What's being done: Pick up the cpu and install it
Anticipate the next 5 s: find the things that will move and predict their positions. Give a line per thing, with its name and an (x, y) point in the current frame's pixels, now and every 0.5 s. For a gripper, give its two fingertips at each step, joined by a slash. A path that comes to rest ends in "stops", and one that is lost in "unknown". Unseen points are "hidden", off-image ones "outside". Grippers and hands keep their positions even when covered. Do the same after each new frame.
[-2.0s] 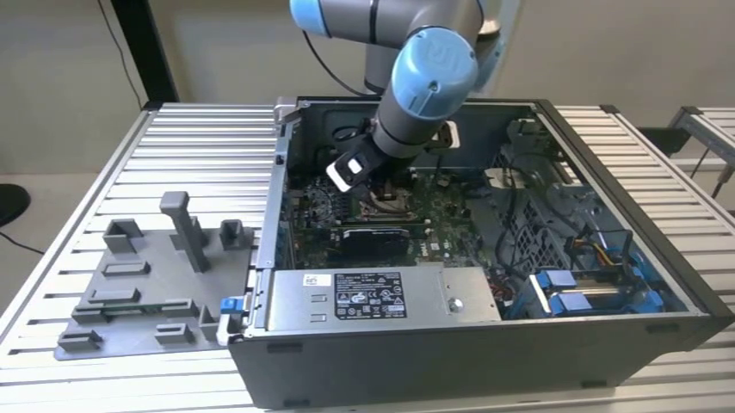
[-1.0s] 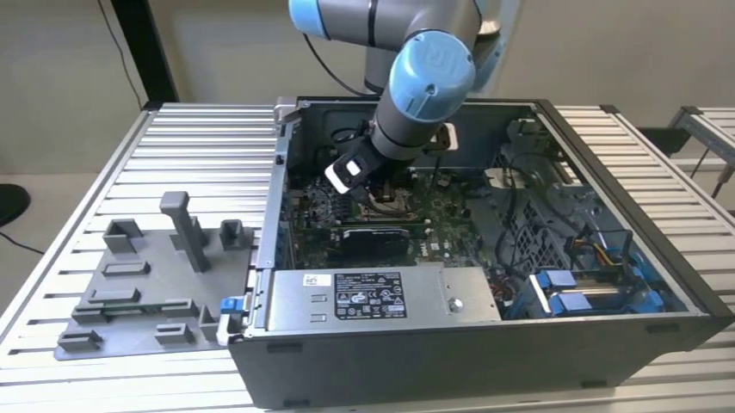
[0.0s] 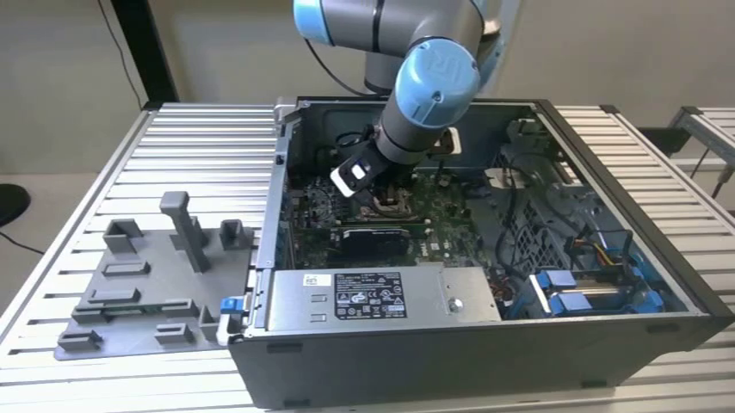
metal CPU socket lever: (394, 201) (395, 202) (396, 203) (397, 204) (397, 204) (393, 200) (388, 198) (383, 197) stops
gripper: (372, 185)/(372, 185) (374, 186)/(374, 186) (375, 187)/(375, 187) (377, 186)/(377, 186) (378, 186)/(378, 186) (375, 181)/(375, 181) (365, 181)/(365, 181) (361, 181)/(361, 181) (358, 182)/(358, 182) stops

